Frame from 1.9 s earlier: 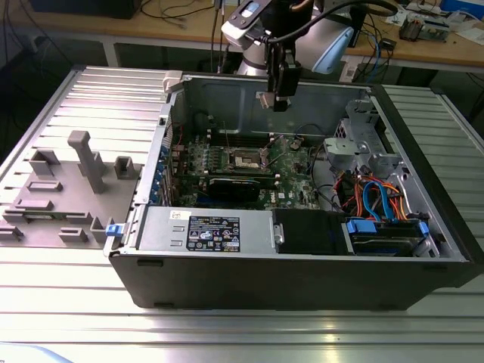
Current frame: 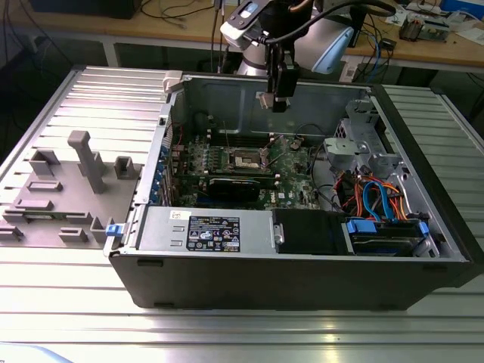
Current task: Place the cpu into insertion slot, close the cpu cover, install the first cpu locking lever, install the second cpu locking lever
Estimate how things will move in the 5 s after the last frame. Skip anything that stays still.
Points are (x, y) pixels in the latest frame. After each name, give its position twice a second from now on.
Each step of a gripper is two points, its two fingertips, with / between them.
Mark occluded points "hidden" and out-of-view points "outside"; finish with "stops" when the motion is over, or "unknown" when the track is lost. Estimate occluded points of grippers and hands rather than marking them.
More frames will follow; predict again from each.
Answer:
square silver CPU: (273, 100) (271, 100) (269, 105) (265, 110) (262, 115) (260, 116) stops
gripper: (277, 111)/(273, 97) (273, 111)/(269, 97) (270, 116)/(267, 102) (268, 120)/(266, 106) (263, 124)/(262, 110) (260, 126)/(259, 112) stops

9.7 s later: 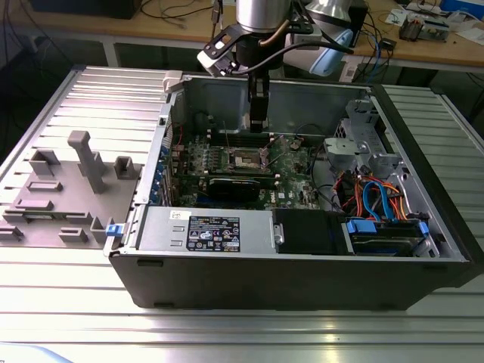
square silver CPU: (255, 122) (254, 124) (253, 125) (252, 127) (251, 129) (251, 133) (252, 137) stops
gripper: (256, 131)/(255, 117) (256, 131)/(255, 117) (253, 134)/(253, 120) (252, 137)/(252, 123) (252, 138)/(251, 124) (252, 141)/(251, 126) (253, 146)/(252, 131) stops

